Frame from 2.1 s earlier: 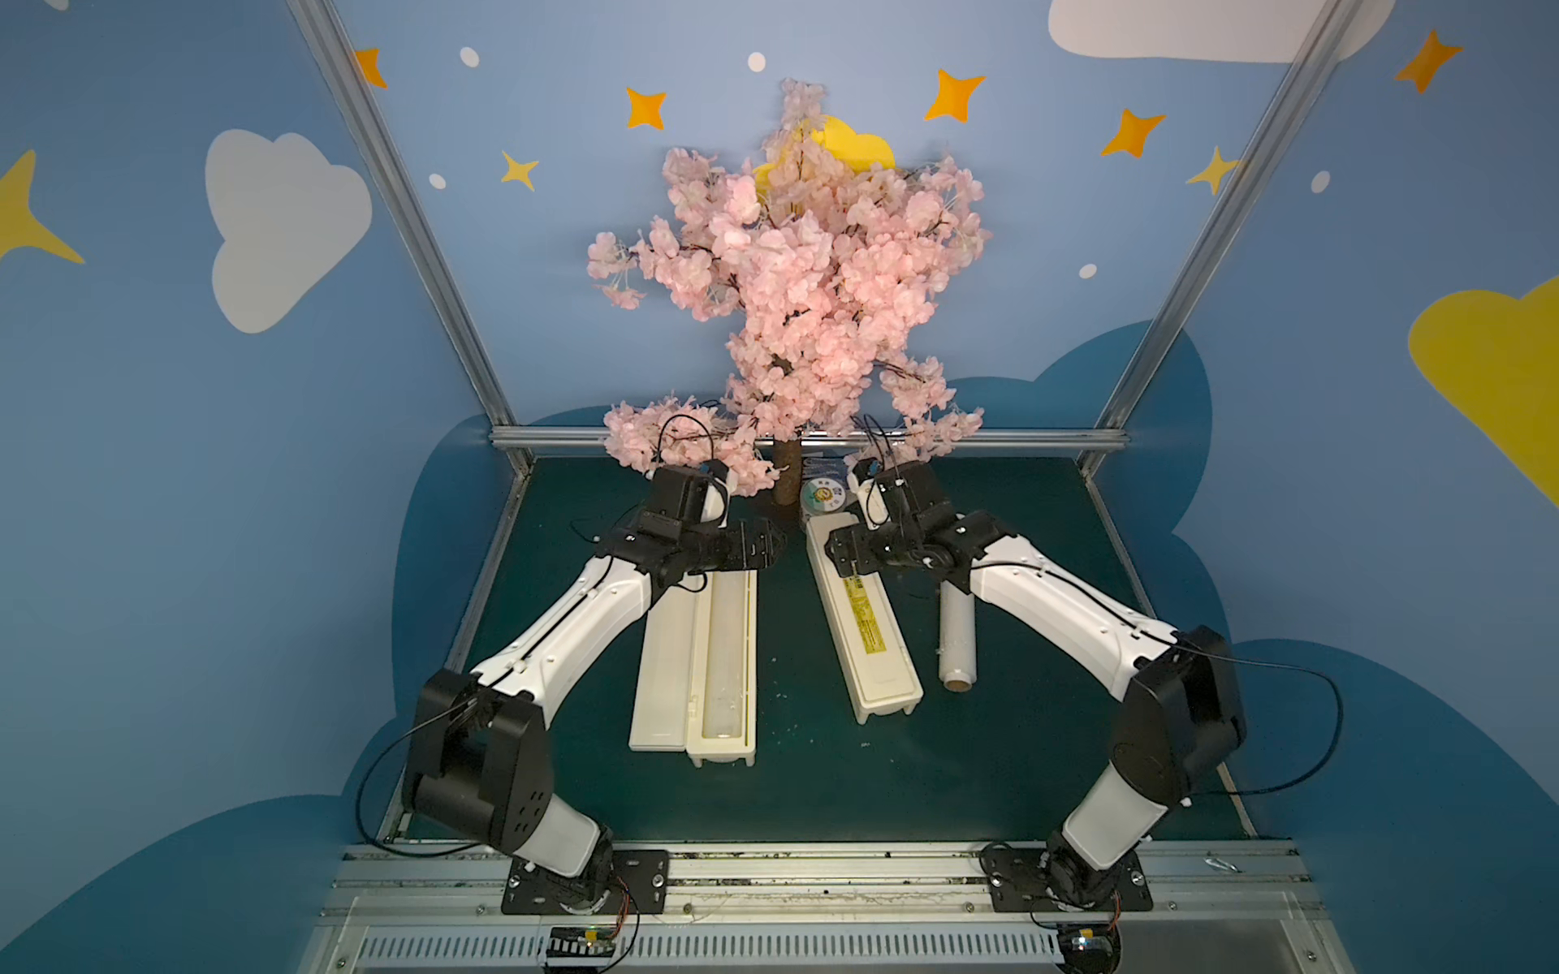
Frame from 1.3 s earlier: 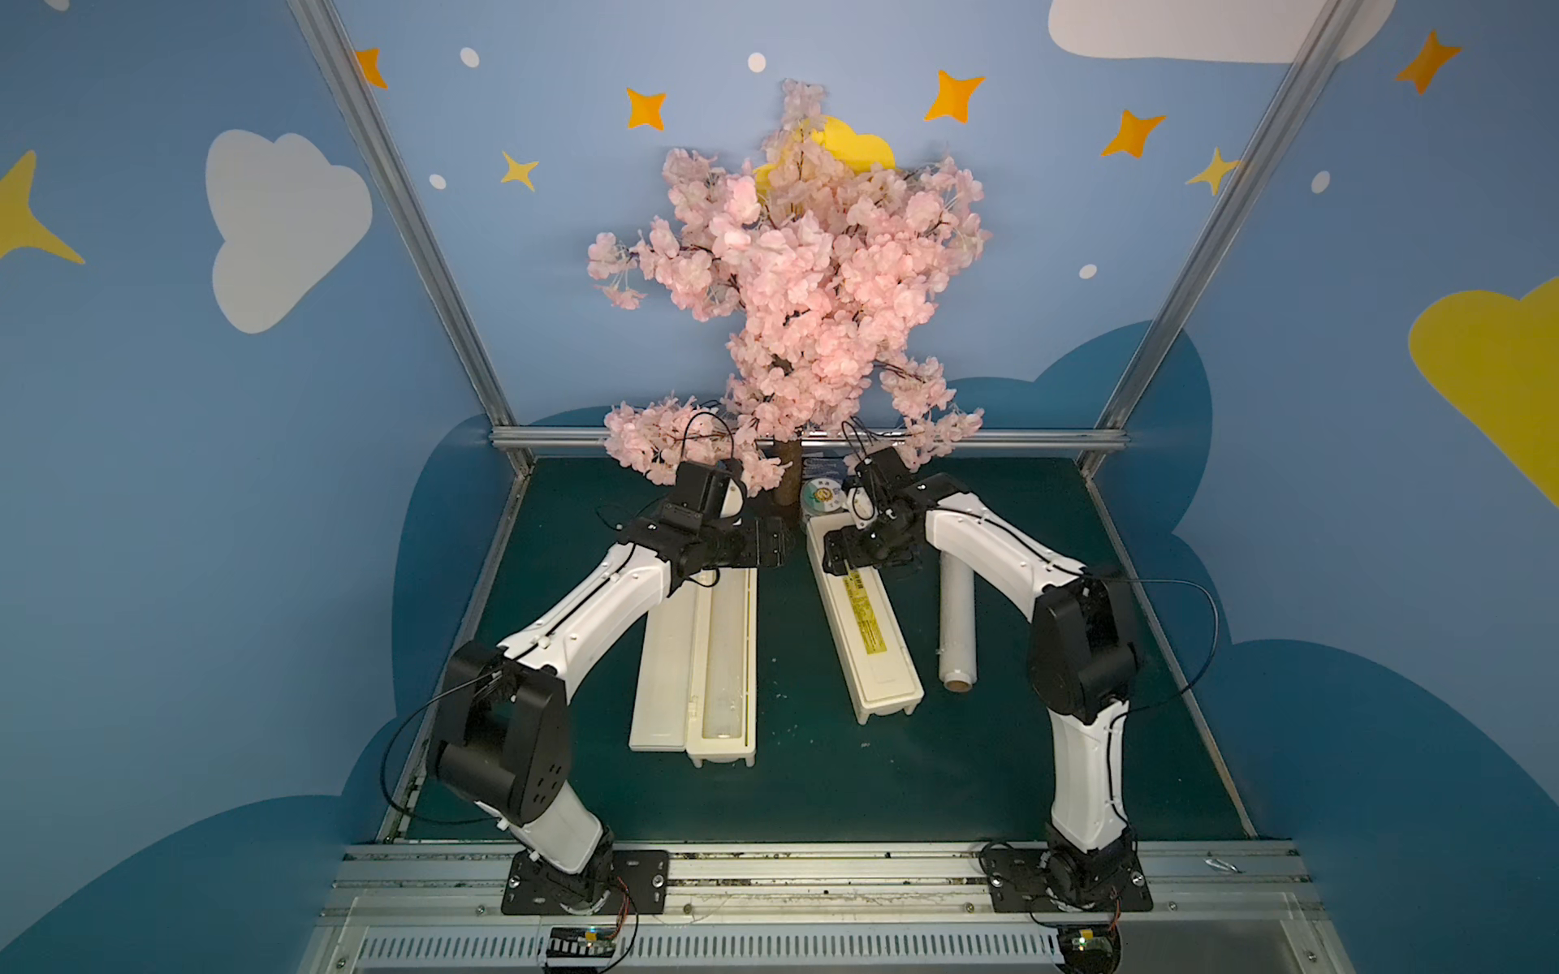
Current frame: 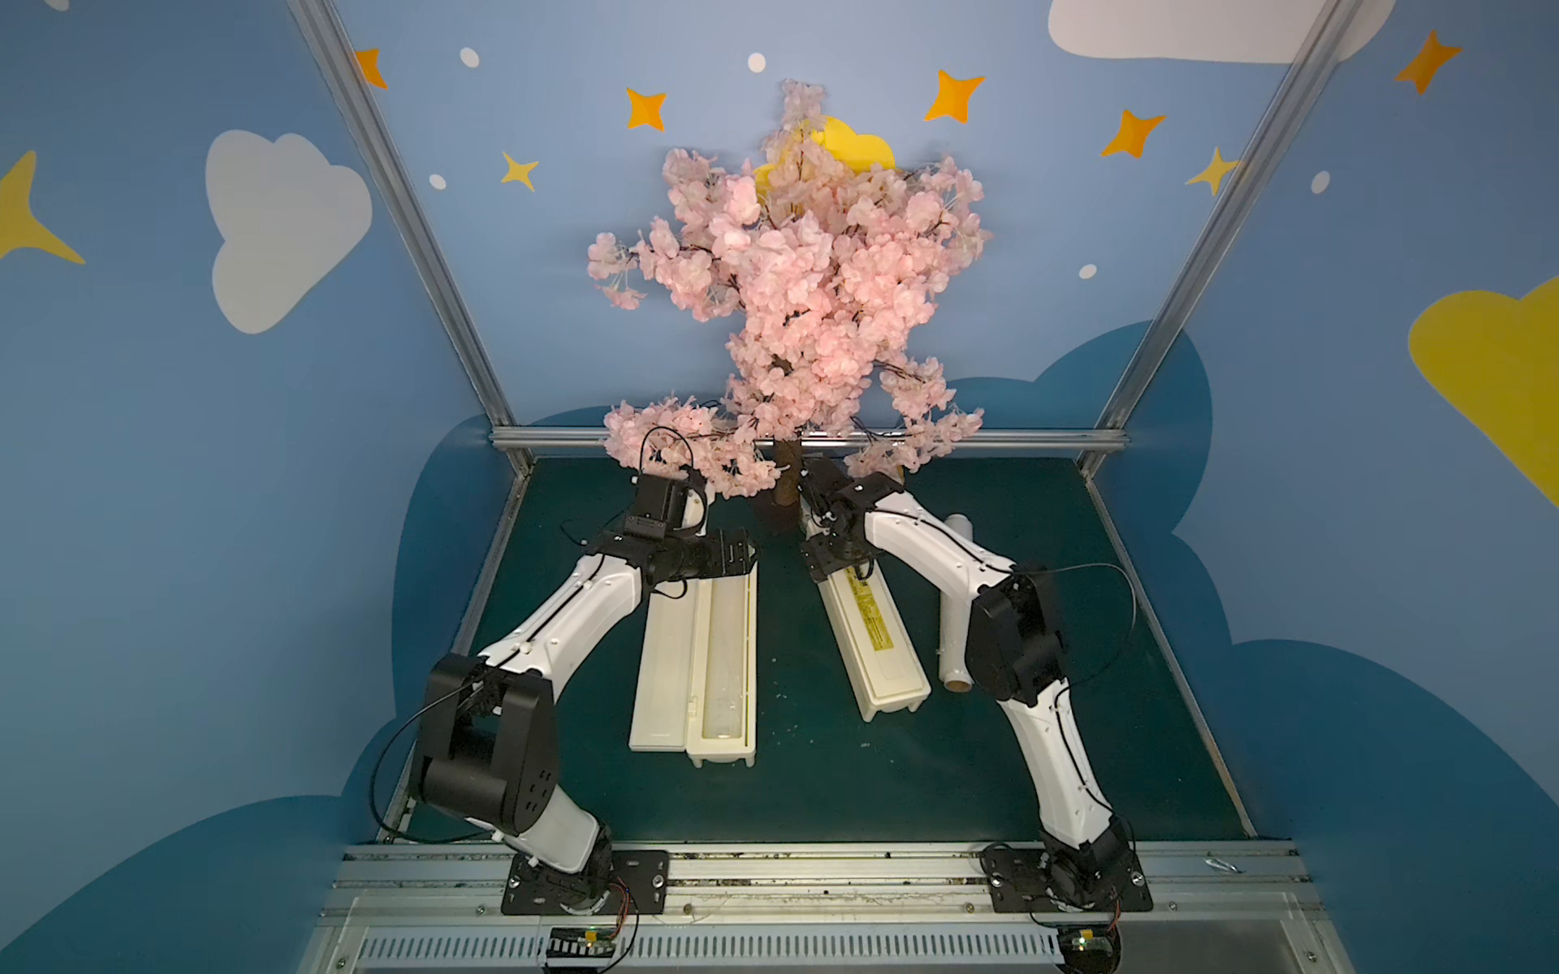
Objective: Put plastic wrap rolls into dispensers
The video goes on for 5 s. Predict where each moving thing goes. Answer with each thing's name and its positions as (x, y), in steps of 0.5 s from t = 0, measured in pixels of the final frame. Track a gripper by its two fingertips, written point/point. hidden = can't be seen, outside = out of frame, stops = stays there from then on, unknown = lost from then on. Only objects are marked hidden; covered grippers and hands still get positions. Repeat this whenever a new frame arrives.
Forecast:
robot's left gripper: (706, 555)/(757, 550) (710, 553)/(759, 548) (722, 546)/(769, 540) (720, 541)/(767, 534) (722, 525)/(765, 539) (744, 540)/(769, 582) (774, 530)/(783, 577) (786, 565)/(790, 611) (790, 557)/(795, 601) (790, 545)/(797, 587) (781, 549)/(793, 586)
robot's right gripper: (822, 567)/(868, 549) (822, 565)/(868, 548) (823, 567)/(868, 548) (825, 571)/(866, 551) (836, 584)/(868, 564) (826, 580)/(854, 553) (829, 606)/(850, 570) (815, 609)/(828, 567) (814, 602)/(828, 560) (808, 593)/(831, 545) (813, 562)/(827, 539)

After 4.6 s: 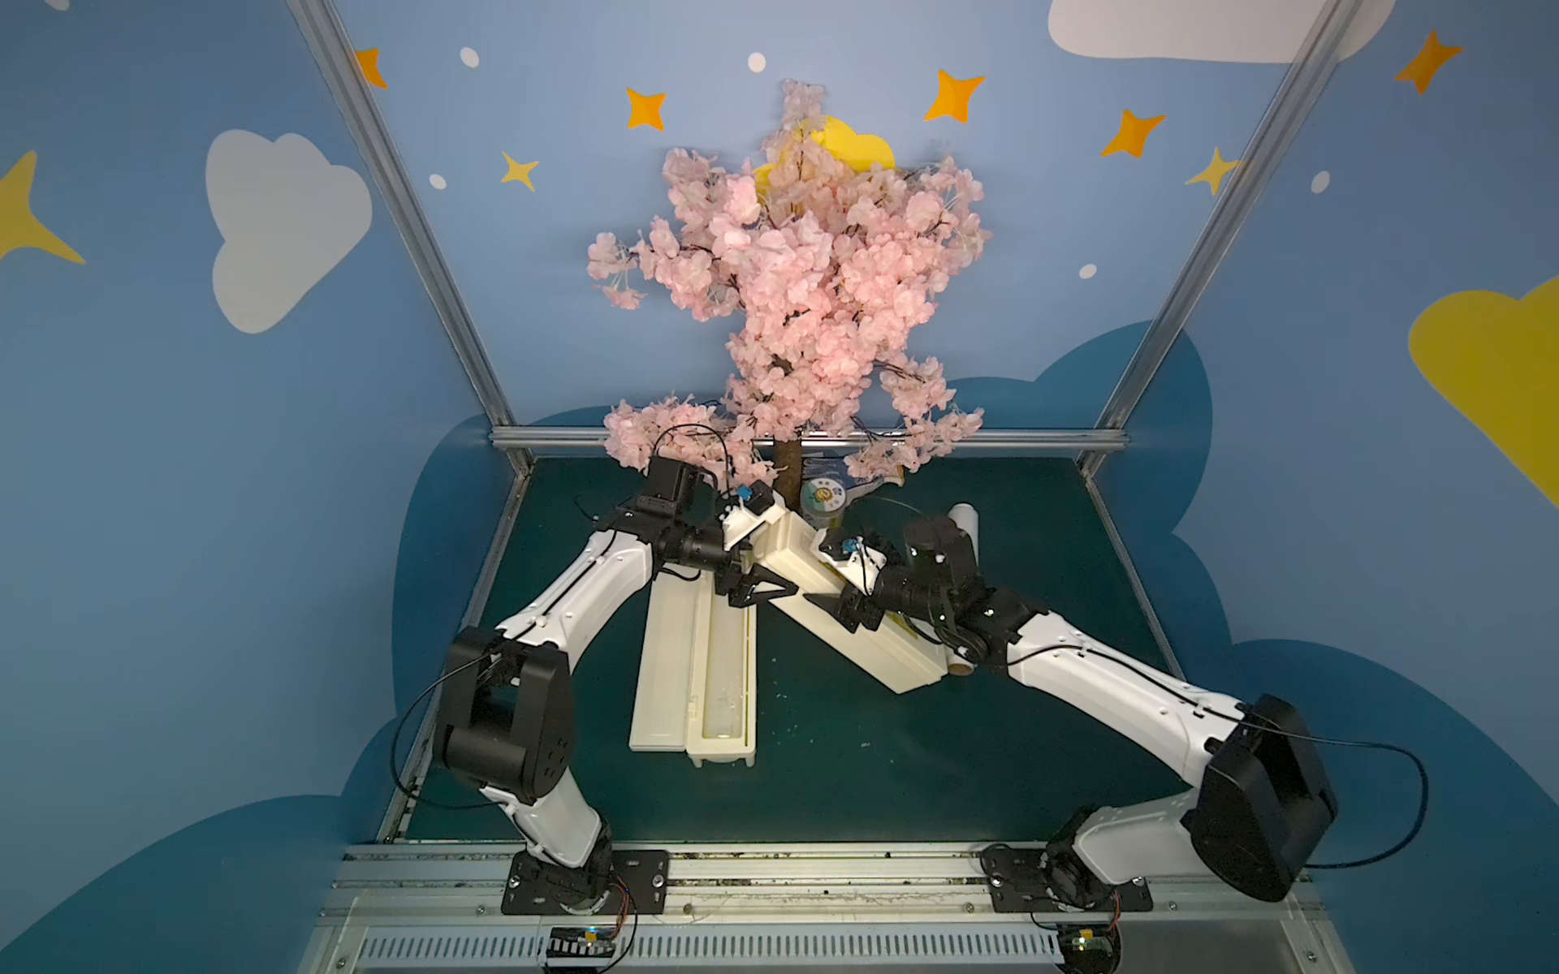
cream dispenser base: (848, 606) (846, 601) (845, 604) (843, 604) (837, 604) (873, 598) (895, 590) (911, 582) (899, 594) stops
cream dispenser lid with yellow label: (872, 592) (872, 585) (877, 580) (881, 575) (929, 547) (999, 535) (1024, 552) (1038, 575) (1017, 596) (962, 638) (906, 679)
plastic wrap roll: (960, 589) (960, 589) (960, 589) (960, 589) (983, 593) (1010, 596) stops
robot's left gripper: (789, 544)/(797, 587) (783, 551)/(794, 589) (789, 553)/(800, 593) (787, 551)/(800, 592) (771, 562)/(787, 606) (806, 551)/(821, 593) (856, 563)/(874, 605) (828, 573)/(856, 615) (791, 552)/(826, 590) (713, 505)/(762, 528) (712, 516)/(759, 540)
robot's right gripper: (808, 590)/(831, 544) (817, 557)/(830, 536) (813, 563)/(837, 528) (821, 545)/(830, 534) (884, 484)/(897, 476) (941, 469)/(954, 460) (1002, 506)/(1014, 499) (987, 511)/(999, 504) (951, 530)/(961, 521) (860, 609)/(866, 595) (836, 693)/(837, 663)

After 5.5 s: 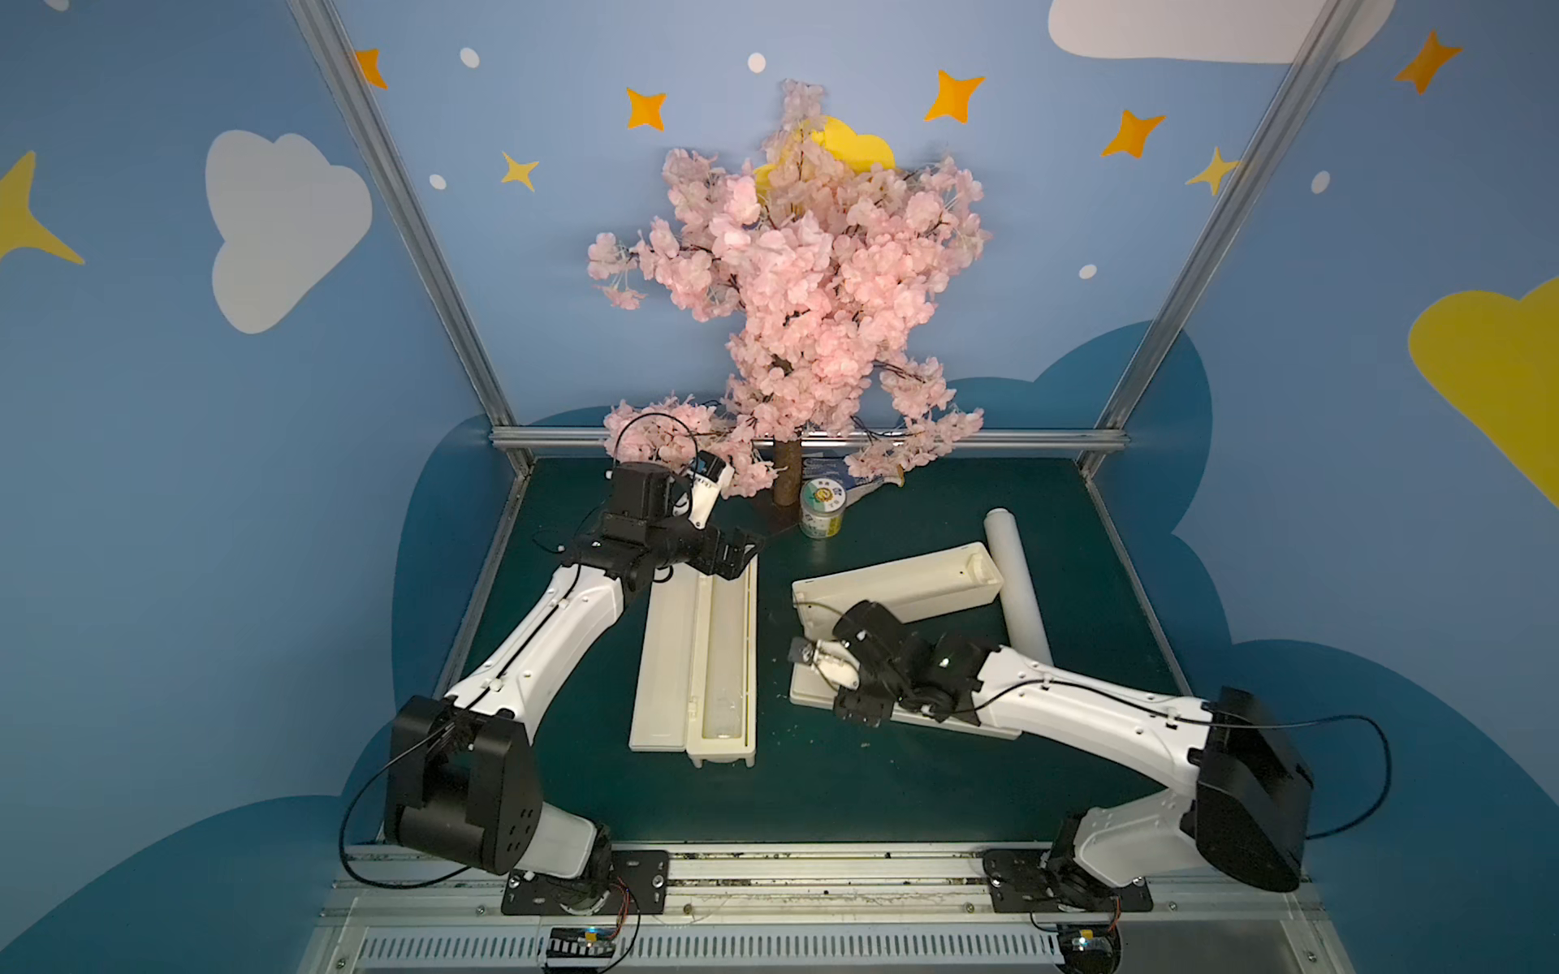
plastic wrap roll: (1018, 597) (1018, 597) (1018, 597) (1017, 597) (1013, 590) (999, 558) (974, 544) (942, 530) (926, 539) (915, 553) (910, 569)
robot's left gripper: (713, 515)/(759, 539) (733, 518)/(777, 542) (766, 517)/(808, 542) (762, 527)/(806, 549) (771, 564)/(820, 571) (776, 600)/(817, 597) (804, 595)/(822, 595) (808, 586)/(829, 590) (772, 560)/(807, 563) (744, 547)/(780, 548) (751, 556)/(787, 557)
robot's right gripper: (841, 688)/(857, 633) (1007, 560)/(1055, 560) (1016, 568)/(1054, 576) (997, 572)/(1031, 577) (1001, 572)/(1029, 574) (1009, 515)/(1037, 501) (948, 545)/(965, 522) (919, 539)/(928, 507) (905, 556)/(906, 524) (898, 574)/(894, 544) (890, 590)/(884, 561)

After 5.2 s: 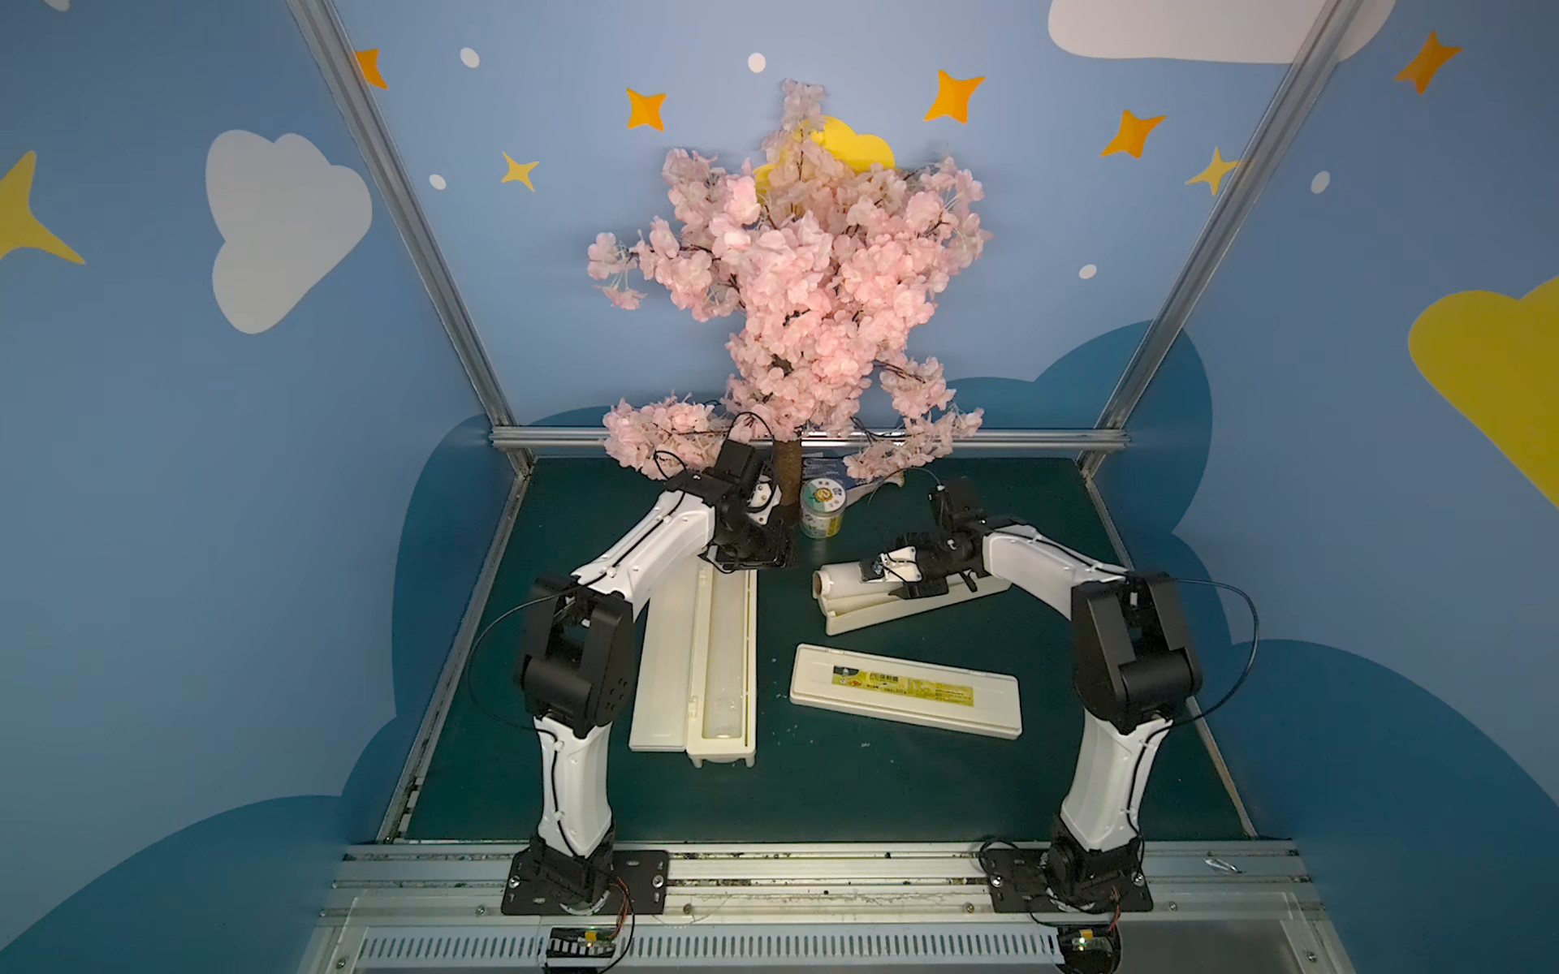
robot's left gripper: (761, 562)/(796, 562) (767, 565)/(801, 565) (764, 573)/(797, 573) (764, 570)/(797, 570) (766, 562)/(800, 563) (768, 557)/(802, 557) (780, 562)/(814, 563) (799, 558)/(832, 560) (750, 531)/(784, 534) (719, 544)/(756, 548) (710, 548)/(747, 552)
robot's right gripper: (891, 589)/(886, 559) (888, 588)/(891, 560) (896, 587)/(901, 559) (906, 584)/(909, 554) (907, 592)/(909, 563) (910, 599)/(912, 569) (909, 602)/(912, 569) (905, 578)/(916, 532) (867, 647)/(883, 601) (842, 704)/(857, 659) (844, 703)/(856, 657)

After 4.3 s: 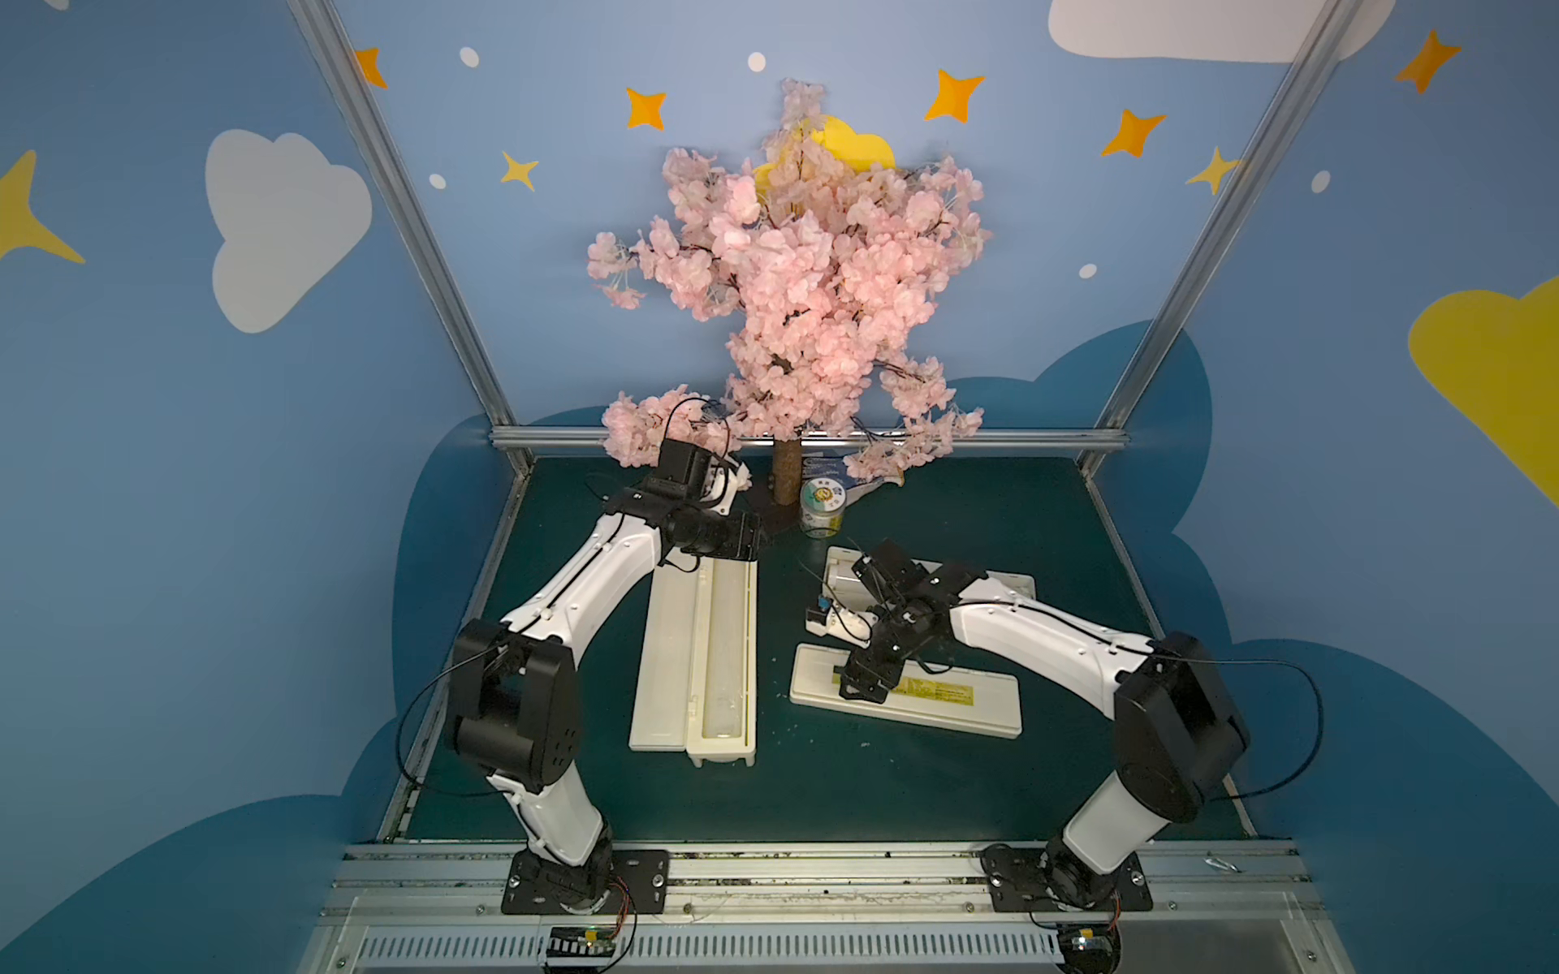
cream dispenser lid with yellow label: (906, 692) (906, 690) (906, 689) (905, 689) (906, 690) (919, 684) (952, 624) (940, 570) (933, 570) (938, 577) (940, 581)
robot's right gripper: (843, 695)/(859, 651) (843, 701)/(856, 656) (845, 702)/(856, 655) (844, 704)/(856, 657) (846, 704)/(855, 657) (854, 698)/(862, 655) (895, 636)/(902, 590) (885, 577)/(891, 535) (877, 583)/(881, 542) (884, 588)/(888, 548) (887, 595)/(892, 554)

